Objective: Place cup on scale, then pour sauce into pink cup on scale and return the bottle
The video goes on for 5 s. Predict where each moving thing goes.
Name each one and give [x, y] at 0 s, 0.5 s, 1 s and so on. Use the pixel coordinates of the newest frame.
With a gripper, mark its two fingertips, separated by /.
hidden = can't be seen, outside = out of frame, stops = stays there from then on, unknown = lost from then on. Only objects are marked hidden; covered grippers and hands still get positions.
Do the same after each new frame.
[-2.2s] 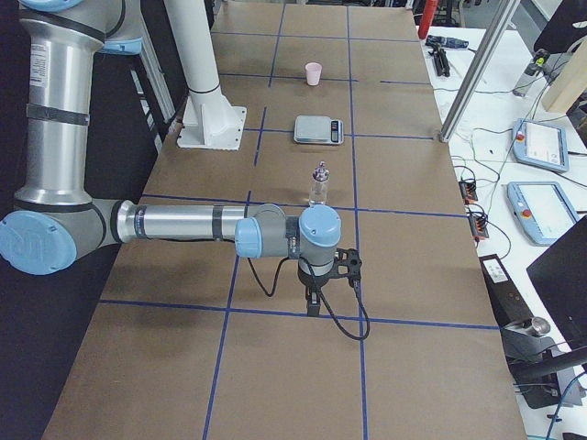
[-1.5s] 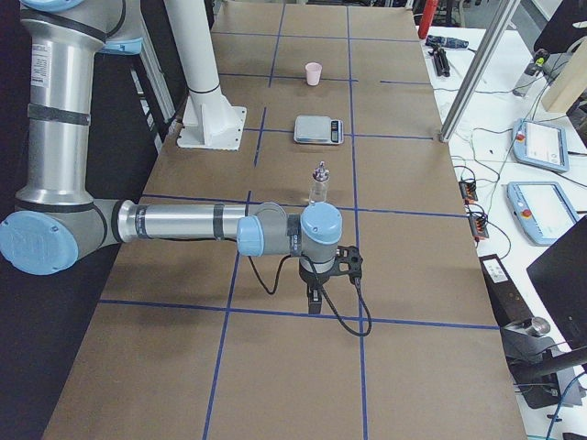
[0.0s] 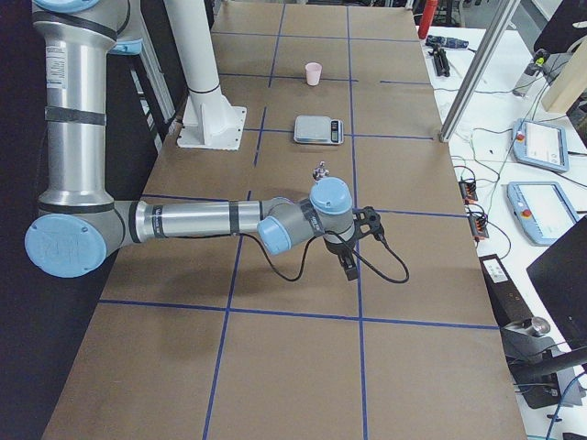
pink cup: [314, 73] [314, 73] [314, 73] [314, 73] [314, 73] [314, 73] [315, 83] [316, 95] [318, 106] [319, 115] [318, 116]
robot's left gripper: outside [339, 17]/[333, 21] [318, 45]/[317, 49] [314, 59]/[314, 62] [314, 62]/[314, 65] [311, 66]/[311, 69] [311, 67]/[311, 67] [316, 77]/[316, 77] [318, 103]/[318, 103] [318, 108]/[318, 108] [317, 109]/[317, 110]

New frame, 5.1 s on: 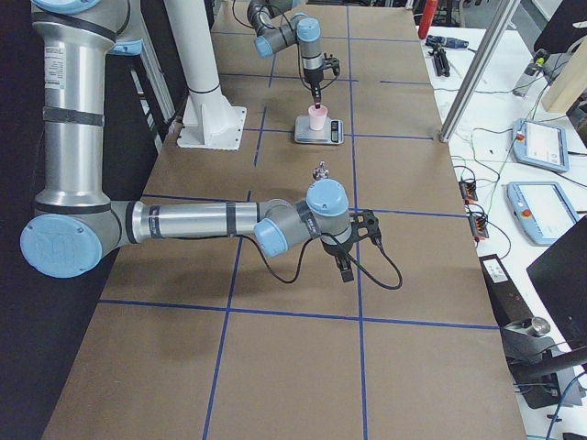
robot's left gripper: [317, 108]/[317, 110] [316, 100]/[317, 108] [322, 60]/[319, 71] [349, 10]/[341, 22] outside outside outside stops
robot's right gripper: [339, 249]/[347, 276] [340, 246]/[349, 274] [343, 221]/[350, 249] [334, 167]/[336, 194] [319, 141]/[317, 165] [306, 155]/[304, 175] [307, 170]/[305, 189] [315, 177]/[313, 196] [317, 177]/[315, 196] stops

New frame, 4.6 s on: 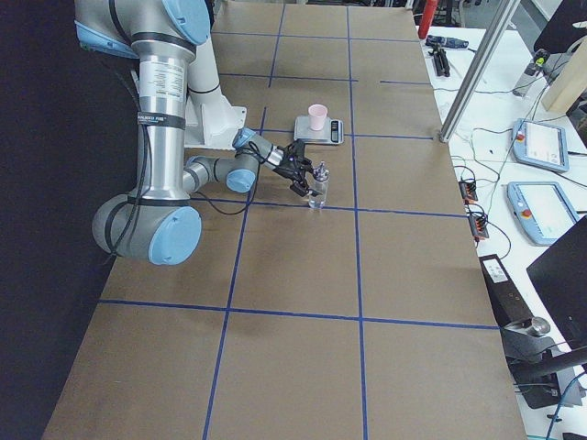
clear glass sauce bottle: [318, 187] [318, 187] [318, 187] [320, 182] [324, 171] [329, 155] [334, 140] [335, 134] [334, 132] [333, 129] [334, 125]
robot's right gripper: [319, 176]/[317, 195] [320, 179]/[319, 197] [322, 179]/[321, 197] [326, 177]/[325, 190] [330, 164]/[331, 175] [336, 151]/[339, 159] [340, 139]/[344, 143] [334, 130]/[338, 128] [331, 130]/[335, 123] [334, 127]/[338, 116] [336, 123]/[339, 109]

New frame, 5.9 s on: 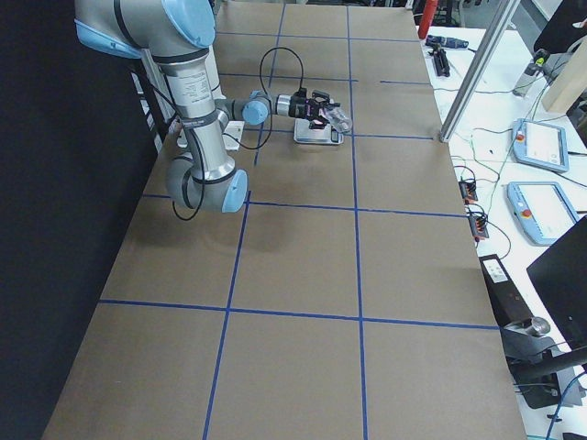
clear glass sauce bottle: [337, 118] [337, 118] [336, 118] [336, 118] [335, 118] [333, 119] [331, 123] [329, 135] [327, 146] [324, 156] [322, 166]
robot's right gripper: [338, 122]/[340, 107] [338, 122]/[340, 107] [338, 122]/[340, 107] [338, 123]/[340, 107] [338, 121]/[340, 106] [335, 124]/[339, 115] [332, 118]/[336, 117] [331, 121]/[335, 124] [332, 135]/[332, 146] [328, 158]/[327, 170] [326, 168]/[324, 181]

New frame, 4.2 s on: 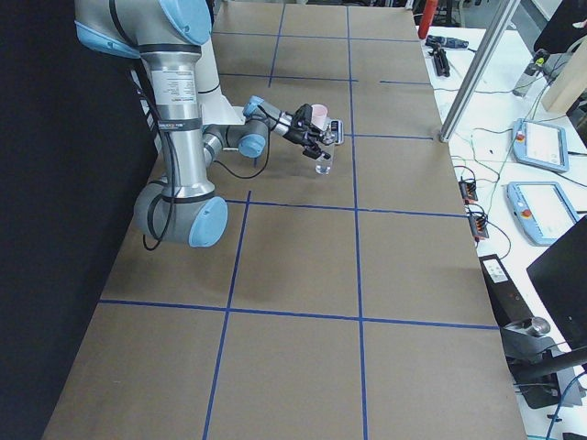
clear glass sauce bottle: [326, 151] [323, 161] [321, 171] [319, 181] stops
robot's right gripper: [330, 147]/[329, 158] [326, 164]/[325, 177] [325, 171]/[324, 183] [325, 174]/[324, 186] [325, 175]/[324, 187] [325, 176]/[323, 188] [323, 172]/[321, 189] [322, 175]/[320, 192] [311, 179]/[309, 196] [301, 178]/[299, 196] [292, 184]/[293, 203]

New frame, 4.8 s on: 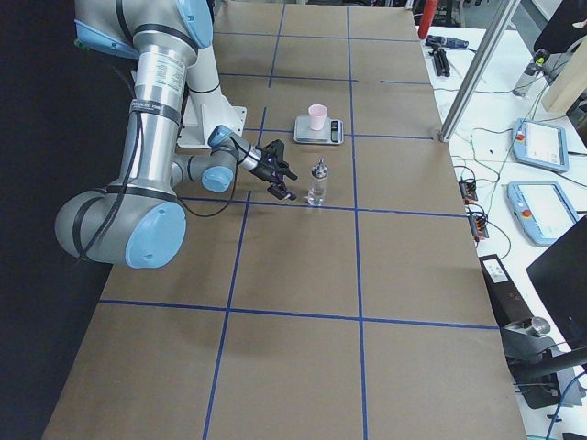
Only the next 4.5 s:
robot's right gripper: [296, 181]/[295, 199] [298, 195]/[299, 214] [317, 246]/[324, 270] [338, 274]/[344, 306] [326, 286]/[326, 319] [320, 290]/[318, 323] stops

